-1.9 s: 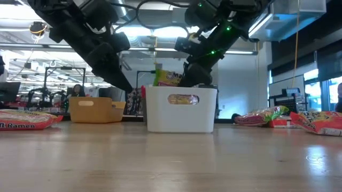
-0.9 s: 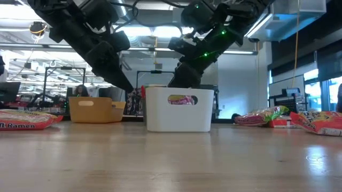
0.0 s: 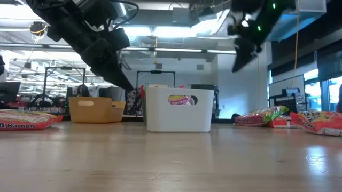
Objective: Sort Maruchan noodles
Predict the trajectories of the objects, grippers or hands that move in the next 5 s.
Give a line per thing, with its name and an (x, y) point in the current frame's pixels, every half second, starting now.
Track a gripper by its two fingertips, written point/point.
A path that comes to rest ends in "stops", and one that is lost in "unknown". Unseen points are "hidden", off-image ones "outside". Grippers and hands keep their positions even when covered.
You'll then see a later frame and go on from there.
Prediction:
pink and green ramen packet: (260, 117) (250, 118) (239, 120) (234, 121) (237, 121) (249, 124) (257, 127) (218, 129) (185, 130) (190, 129) (193, 128)
robot's left gripper: (132, 90)/(131, 88) (135, 87)/(134, 85) (135, 87)/(134, 85) (135, 87)/(134, 85) (135, 87)/(134, 85) (133, 85)/(130, 82) (121, 77)/(114, 72) (126, 81)/(119, 76) (140, 85)/(131, 79) (150, 115)/(140, 112) (146, 123)/(133, 120)
robot's right gripper: (233, 72)/(236, 71) (263, 97)/(269, 95) (251, 112)/(255, 110) (229, 106)/(231, 107) (239, 118)/(239, 118) (262, 123)/(258, 123) (272, 118)/(265, 121) (219, 116)/(215, 120) (204, 66)/(204, 73) (214, 99)/(218, 109) (201, 117)/(212, 136)

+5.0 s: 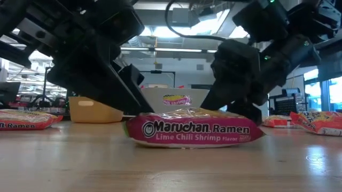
pink and green ramen packet: (193, 128) (190, 106) (196, 111) (203, 106) (210, 101) (198, 54) (184, 36) (177, 41) (179, 53) (181, 74) (181, 89)
robot's left gripper: (146, 123)/(133, 120) (147, 125)/(134, 123) (150, 125)/(139, 122) (151, 123)/(141, 121) (124, 116)/(108, 113) (83, 109)/(58, 108) (85, 101)/(58, 100) (83, 71)/(61, 63) (114, 57)/(104, 52) (127, 67)/(123, 64) (127, 67)/(123, 65)
robot's right gripper: (201, 117)/(212, 136) (194, 89)/(202, 122) (203, 98)/(213, 133) (184, 98)/(193, 133) (193, 99)/(196, 118) (190, 32)/(189, 50) (181, 21)/(183, 28) (176, 37)/(178, 39) (179, 38)/(179, 40) (181, 69)/(178, 69) (180, 89)/(177, 87)

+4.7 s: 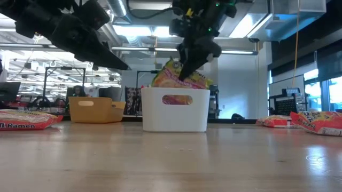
white plastic bin: (175, 110) (178, 110) (181, 110) (183, 110) stops
pink and green ramen packet: (181, 84) (181, 92) (181, 99) (181, 107) (181, 107) (181, 107) (181, 107) (179, 107) stops
robot's left gripper: (127, 68)/(123, 65) (127, 68)/(123, 65) (126, 68)/(122, 65) (125, 69)/(121, 67) (125, 70)/(121, 67) (125, 70)/(121, 67) (125, 70)/(121, 67) (125, 70)/(121, 67) (125, 70)/(121, 67) (130, 61)/(126, 56) (148, 67)/(148, 62)
robot's right gripper: (181, 79)/(178, 78) (180, 93)/(177, 91) (174, 87)/(169, 85) (189, 79)/(185, 80) (185, 82)/(184, 83) (193, 95)/(193, 94) (190, 96)/(190, 95) (184, 83)/(184, 83) (194, 80)/(194, 80) (199, 85)/(197, 86) (192, 108)/(192, 108)

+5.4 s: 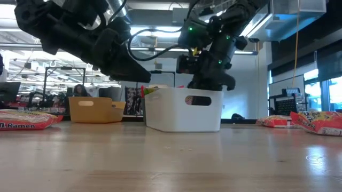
white plastic bin: (184, 110) (181, 110) (178, 110) (178, 110) (176, 110) (174, 110) stops
robot's left gripper: (150, 80)/(150, 77) (150, 80)/(150, 77) (147, 85)/(148, 82) (129, 98)/(129, 97) (139, 102)/(141, 102) (138, 101)/(139, 100) (116, 52)/(107, 45) outside outside outside outside
robot's right gripper: (191, 118)/(191, 118) (180, 112)/(180, 112) (181, 99)/(181, 99) (208, 97)/(208, 97) (208, 108)/(208, 108) (206, 105)/(206, 105) (201, 72)/(201, 72) (190, 45)/(190, 45) (195, 20)/(187, 34) (193, 17)/(181, 44) (187, 35)/(180, 58)

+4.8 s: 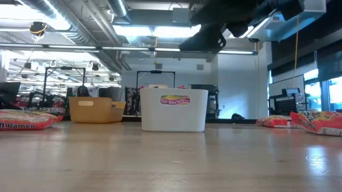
pink and green ramen packet: hidden hidden hidden (0, 120) (0, 107) (9, 52) (51, 26) (83, 21) (84, 20) (83, 22) (128, 39)
robot's left gripper: outside outside outside outside outside outside outside (76, 1)/(76, 1) outside (82, 3)/outside outside
robot's right gripper: (190, 23)/(181, 48) (186, 50)/(180, 68) (186, 51)/(180, 70) (186, 51)/(180, 70) (179, 38)/(174, 59) (175, 39)/(173, 57) (144, 6)/(144, 29) outside/(117, 20) (112, 6)/(115, 16) (113, 10)/(115, 16) (143, 38)/(146, 38)

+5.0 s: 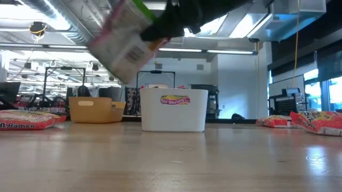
pink and green ramen packet: (128, 39) (140, 27) (152, 15) (161, 5) (159, 2) (160, 2) (160, 1) (163, 2) (160, 8) (162, 28) (169, 54)
robot's left gripper: outside outside (119, 5)/outside (133, 5)/outside (144, 5)/outside (150, 7)/outside outside outside outside (162, 23)/(162, 23) (163, 43)/(163, 43)
robot's right gripper: (143, 38)/(146, 38) (178, 32)/(181, 27) (178, 21)/(180, 15) (171, 8)/(173, 2) (168, 6)/(170, 0) (167, 6)/(169, 0) (166, 6)/(169, 1) (171, 10)/outside (200, 9)/outside (218, 48)/(220, 48) (219, 75)/(219, 73)

